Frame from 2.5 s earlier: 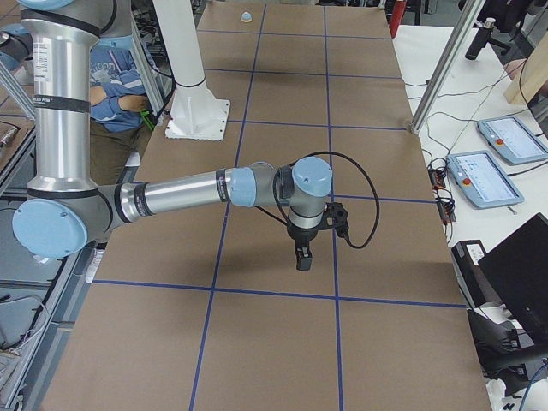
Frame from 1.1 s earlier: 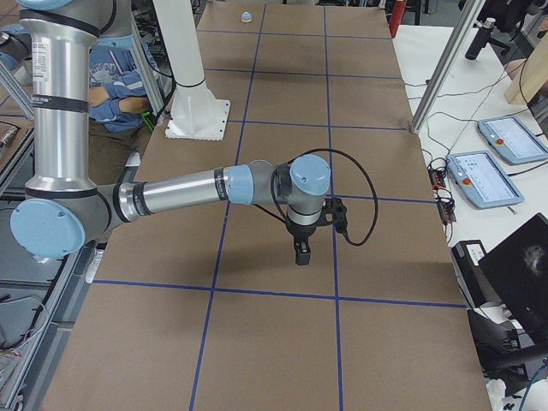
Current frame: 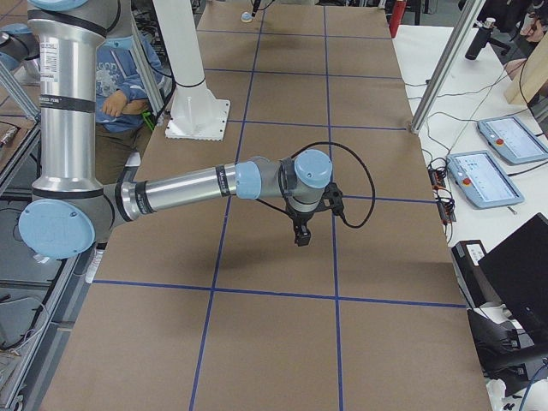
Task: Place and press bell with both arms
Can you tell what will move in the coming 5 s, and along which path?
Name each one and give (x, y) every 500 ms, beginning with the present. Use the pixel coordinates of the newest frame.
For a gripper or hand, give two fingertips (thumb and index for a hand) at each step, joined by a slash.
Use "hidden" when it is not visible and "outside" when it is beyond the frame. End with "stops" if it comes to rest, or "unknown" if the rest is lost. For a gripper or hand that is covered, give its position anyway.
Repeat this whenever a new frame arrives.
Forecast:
small blue and white bell: (247, 17) (247, 17) (247, 17) (247, 17) (247, 17) (247, 17) (247, 17) (247, 17) (248, 18) (248, 18) (265, 19)
hand on the left: (125, 99)/(119, 115) (125, 99)/(119, 115) (126, 99)/(120, 115) (123, 93)/(119, 108) (116, 84)/(118, 94) outside outside outside outside outside outside
robot's right gripper: (290, 214)/(297, 241) (289, 210)/(297, 236) (288, 208)/(297, 234) (287, 208)/(296, 233) stops

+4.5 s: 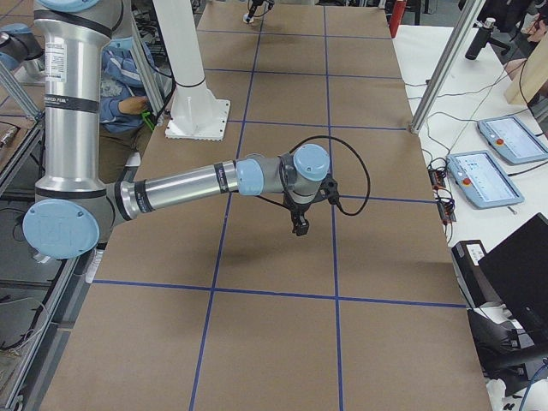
small blue and white bell: (248, 18) (267, 20) (285, 29) (302, 54) (304, 85) (305, 114) (302, 117) (301, 119) stops
robot's left gripper: (247, 23)/(245, 27) (260, 23)/(259, 27) (287, 26)/(286, 31) (301, 54)/(301, 60) (305, 91)/(306, 99) (305, 111)/(307, 119) (302, 115)/(304, 123) (301, 116)/(304, 124) (302, 117)/(304, 125) (306, 111)/(309, 122) (311, 99)/(314, 108)
robot's right gripper: (286, 205)/(295, 231) (286, 204)/(295, 230) (287, 205)/(296, 230) (287, 205)/(296, 230) (287, 205)/(296, 230) (287, 206)/(296, 231) (287, 208)/(295, 233) (287, 209)/(295, 234) (288, 208)/(296, 233) (292, 201)/(299, 225) (302, 174)/(307, 196)

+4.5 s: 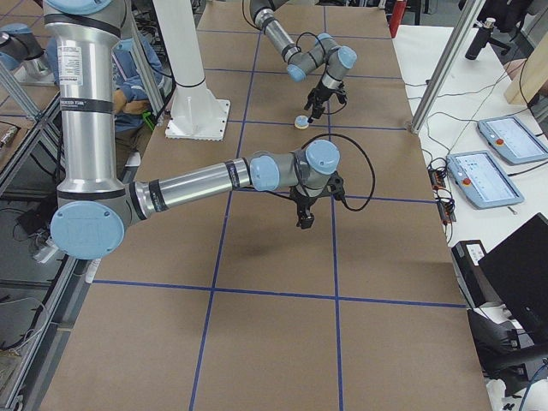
hand on the left: (126, 98)/(119, 112) (126, 98)/(119, 112) (126, 98)/(119, 112) (126, 98)/(119, 112) (126, 98)/(119, 112) (126, 98)/(119, 112) (126, 98)/(119, 112) (116, 87)/(109, 99) (92, 58)/(85, 64) (76, 37)/(69, 37) (95, 45)/(89, 46)
robot's left gripper: (307, 110)/(310, 121) (311, 98)/(314, 107) (306, 74)/(309, 81) (299, 50)/(301, 55) (298, 44)/(300, 50) (298, 44)/(300, 50) (298, 44)/(300, 50) (298, 45)/(300, 50) (299, 44)/(300, 49) (301, 34)/(300, 40) (303, 15)/(299, 20)
robot's right gripper: (292, 199)/(299, 224) (303, 171)/(308, 193) (306, 138)/(309, 156) (305, 120)/(305, 135) (308, 115)/(306, 123) (306, 116)/(306, 116) (304, 118)/(304, 118) (304, 115)/(304, 115) (309, 123)/(309, 123) (315, 160)/(315, 160) (316, 201)/(316, 213)

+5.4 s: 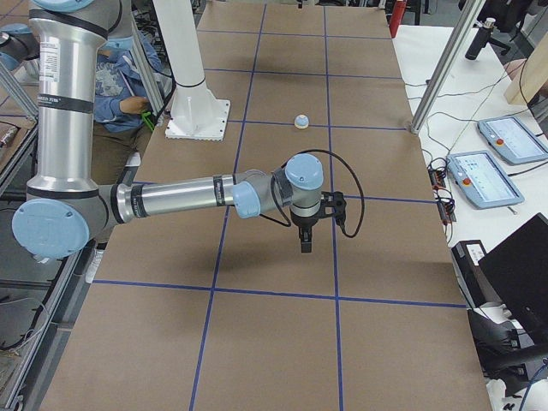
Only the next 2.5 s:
hand on the left: (110, 51)/(104, 52) (94, 52)/(88, 56) (107, 65)/(101, 69) (123, 80)/(117, 84) stops
robot's left gripper: (303, 5)/(298, 11) (300, 0)/(296, 7) (297, 0)/(294, 7) outside/(295, 6) outside/(299, 2) outside
robot's right gripper: (305, 222)/(306, 246) (290, 248)/(295, 276) (297, 246)/(303, 275) (299, 247)/(305, 275) (301, 243)/(308, 271) (306, 236)/(313, 264)

